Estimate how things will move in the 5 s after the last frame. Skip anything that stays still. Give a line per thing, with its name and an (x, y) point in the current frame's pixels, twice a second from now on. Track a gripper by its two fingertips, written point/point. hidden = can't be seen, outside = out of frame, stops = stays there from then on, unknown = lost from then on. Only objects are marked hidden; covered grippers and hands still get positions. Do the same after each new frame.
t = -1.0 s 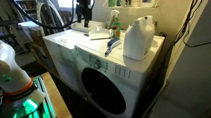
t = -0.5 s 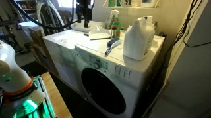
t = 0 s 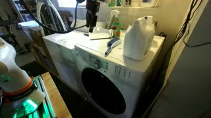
blue and white scrub brush: (112, 46) (112, 46) (112, 46) (112, 46) (112, 46) (112, 46) (112, 45) (111, 45) (110, 45) (106, 44) (102, 43)
gripper: (91, 33)/(88, 28) (101, 38)/(102, 34) (113, 38)/(113, 37) (113, 38)/(113, 38) (113, 44)/(113, 44) (116, 45)/(116, 45) (115, 46)/(115, 46) (113, 45)/(113, 45) (114, 48)/(114, 48) (107, 48)/(107, 48) (103, 45)/(103, 45)

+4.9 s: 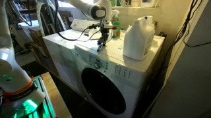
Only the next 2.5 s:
gripper: (104, 46)/(104, 46) (102, 45)/(102, 45) (104, 44)/(104, 44) (108, 41)/(109, 38) (107, 36)/(105, 33) (103, 35)/(97, 32)

